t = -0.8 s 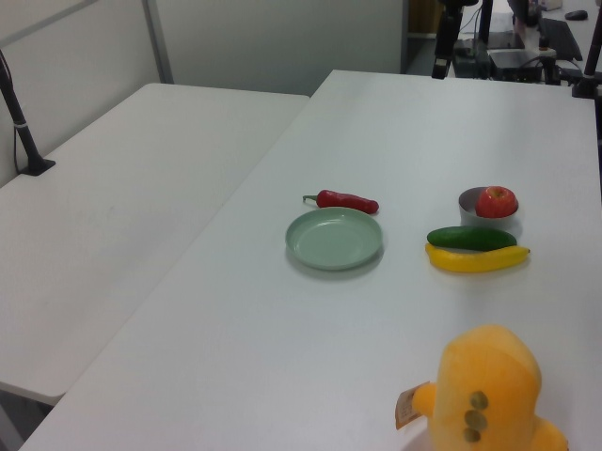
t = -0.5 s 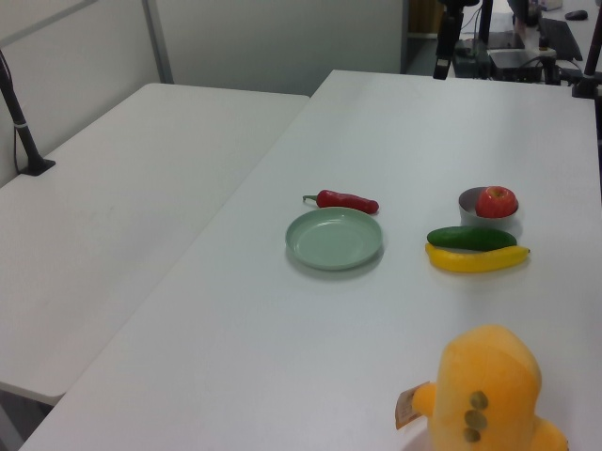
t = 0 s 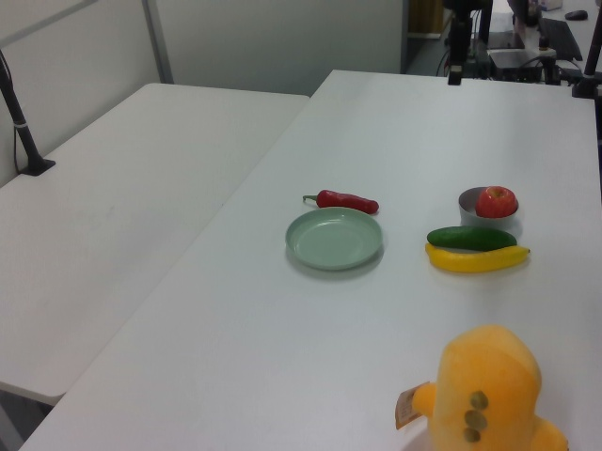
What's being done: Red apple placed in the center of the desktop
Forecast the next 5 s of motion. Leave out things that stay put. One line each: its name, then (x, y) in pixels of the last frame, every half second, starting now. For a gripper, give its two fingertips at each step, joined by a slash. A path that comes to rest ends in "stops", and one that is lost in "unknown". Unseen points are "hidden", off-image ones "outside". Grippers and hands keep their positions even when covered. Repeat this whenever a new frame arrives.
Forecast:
red apple: (496, 206) (496, 206) (496, 206) (496, 206) (496, 206) (496, 206) (494, 201) (492, 161) (491, 120) (465, 112) (432, 136)
gripper: (457, 69)/(456, 86) (482, 100)/(498, 116) (501, 129)/(527, 142) (501, 158)/(527, 175) (489, 185)/(515, 206) (487, 192)/(510, 212) (489, 194)/(507, 210) (484, 148)/(500, 163) (491, 104)/(506, 116) (461, 94)/(471, 106) (427, 123)/(433, 136)

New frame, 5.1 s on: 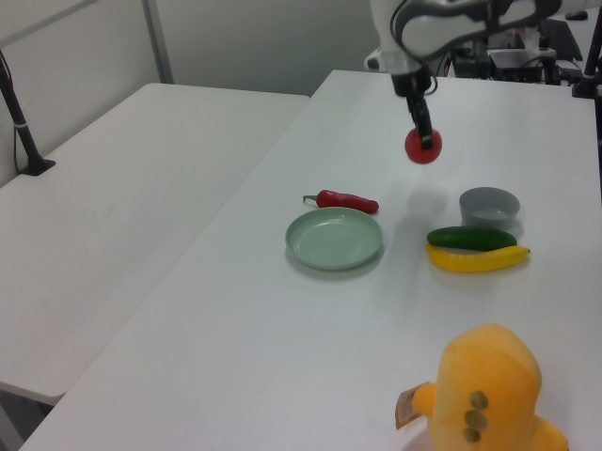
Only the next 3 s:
red apple: (423, 146) (412, 169) stops
gripper: (423, 134)/(428, 147) (411, 159)/(416, 173) (409, 156)/(416, 175) (404, 111)/(405, 132) (435, 54)/(425, 74) (472, 30)/(460, 44) (455, 41)/(443, 54)

